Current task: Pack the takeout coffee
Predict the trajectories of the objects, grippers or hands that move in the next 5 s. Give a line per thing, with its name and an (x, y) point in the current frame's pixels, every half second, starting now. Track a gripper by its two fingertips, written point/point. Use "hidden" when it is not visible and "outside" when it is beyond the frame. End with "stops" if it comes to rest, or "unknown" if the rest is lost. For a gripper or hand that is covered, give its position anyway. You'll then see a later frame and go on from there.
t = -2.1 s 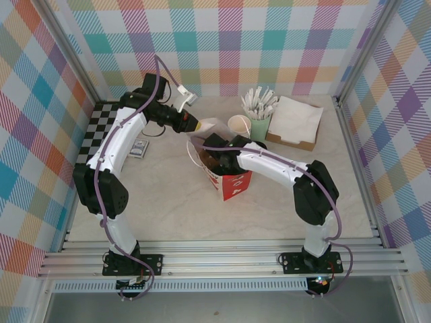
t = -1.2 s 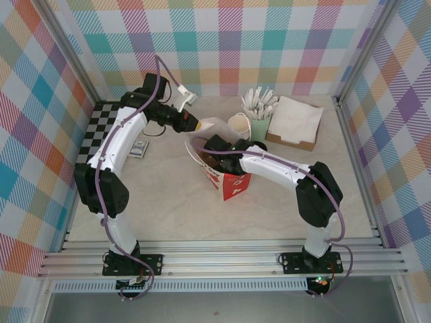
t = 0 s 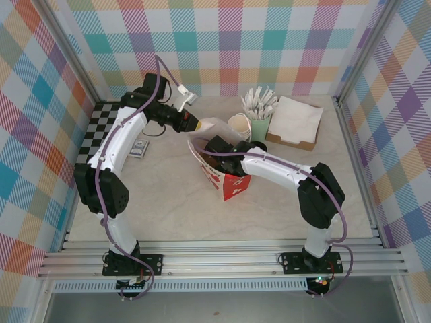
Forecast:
robot's right gripper: (221, 179)/(239, 172) (220, 179)/(238, 172) (220, 180)/(238, 173) (219, 179)/(237, 172) (217, 177)/(238, 171) (216, 176)/(238, 170) (214, 175)/(237, 168) (214, 175)/(238, 168) (214, 174)/(238, 167) (213, 168)/(237, 162) (213, 163)/(238, 156)

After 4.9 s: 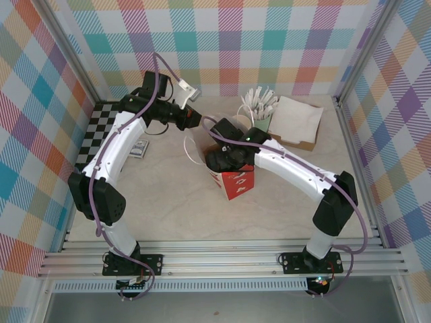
red and white paper bag: (222, 155) (222, 153) (222, 153) (224, 153) (223, 153) (220, 152) (218, 152) (211, 154) (205, 152) (208, 147) (211, 145)
coffee cup with black lid: hidden (226, 168) (227, 168) (229, 167) hidden (227, 166) (227, 166) (224, 166) (221, 160) (225, 153) (228, 149)
robot's left gripper: (204, 120)/(204, 120) (204, 120)/(204, 120) (203, 120)/(204, 120) (204, 120)/(204, 121) (203, 120)/(203, 120) (198, 120)/(198, 120) (197, 121)/(197, 121) (189, 127)/(189, 127) (180, 137)/(181, 137) (179, 139)/(182, 137) (178, 134)/(187, 130)
robot's right gripper: (213, 165)/(239, 158) (209, 156)/(234, 147) (206, 147)/(231, 138) (205, 146)/(230, 139) (210, 160)/(235, 155) (239, 156)/(267, 158) (237, 151)/(251, 157) (241, 151)/(242, 152) (233, 139)/(233, 139) (232, 129)/(232, 129) (236, 128)/(237, 128)

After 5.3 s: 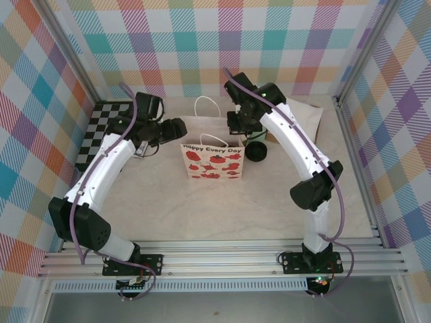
robot's left gripper: (166, 137)/(183, 131) (152, 137)/(176, 129) (149, 137)/(173, 128) (138, 139)/(162, 126) (137, 138)/(158, 123) (136, 139)/(157, 123) (135, 139)/(156, 123) (135, 139)/(156, 123) (136, 140)/(157, 124) (138, 140)/(159, 124) (143, 137)/(164, 123)
robot's right gripper: (236, 131)/(239, 131) (234, 130)/(236, 130) (228, 129)/(240, 129) (260, 104)/(286, 110) (267, 105)/(281, 105) (273, 102)/(279, 103) (269, 107)/(276, 108) (270, 109)/(271, 109) (272, 108)/(272, 108) (274, 104)/(275, 104) (278, 100)/(278, 100)

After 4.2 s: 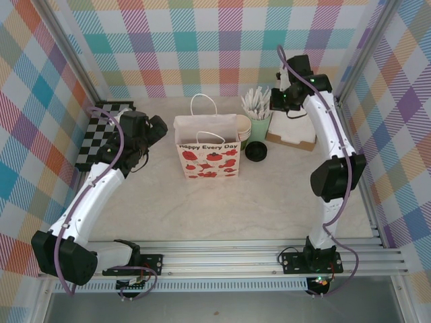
white wrapped straw: (265, 106) (265, 106) (264, 105) (264, 103) (261, 96) (250, 92) (221, 103) (197, 114) (196, 122) hidden hidden
robot's left gripper: (137, 140)/(158, 124) (139, 140)/(160, 124) (145, 135)/(166, 122) (150, 134)/(172, 122) (155, 123)/(178, 116) (154, 119)/(178, 115) (151, 122)/(174, 115) (148, 123)/(171, 114) (149, 124)/(172, 115) (151, 125)/(174, 116) (153, 125)/(175, 116)
robot's right gripper: (273, 106)/(273, 106) (278, 103)/(278, 103) (273, 103)/(274, 103) (268, 96)/(268, 96) (268, 85)/(268, 85) (260, 75)/(260, 75) (223, 91)/(223, 91) (204, 105)/(204, 105) (190, 116)/(190, 116) (199, 125)/(199, 125) (200, 125)/(200, 125)

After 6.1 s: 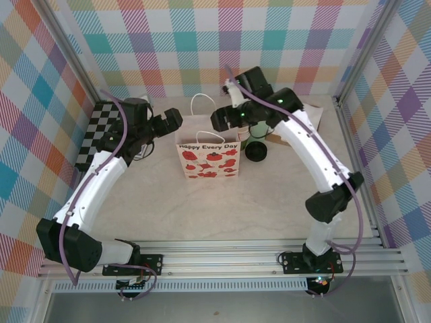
white paper napkin: (295, 120) (295, 120) (295, 120) (295, 120) (295, 120) (293, 120) (292, 120) (293, 117) (298, 97) (266, 102) (242, 106)
robot's left gripper: (154, 126)/(177, 117) (161, 124)/(182, 119) (163, 124)/(183, 121) (153, 127)/(174, 119) (155, 129)/(176, 121) (156, 129)/(177, 120) (155, 130)/(176, 122) (148, 124)/(170, 118) (183, 112)/(204, 121) (215, 94)/(233, 112) (230, 84)/(242, 109)
robot's right gripper: (216, 122)/(236, 116) (293, 122)/(315, 135) (321, 115)/(336, 123) (315, 110)/(329, 116) (315, 113)/(324, 117) (312, 110)/(316, 111) (314, 110)/(314, 110) (313, 99)/(313, 99) (298, 77)/(298, 77) (261, 75)/(261, 75) (231, 91)/(231, 91)

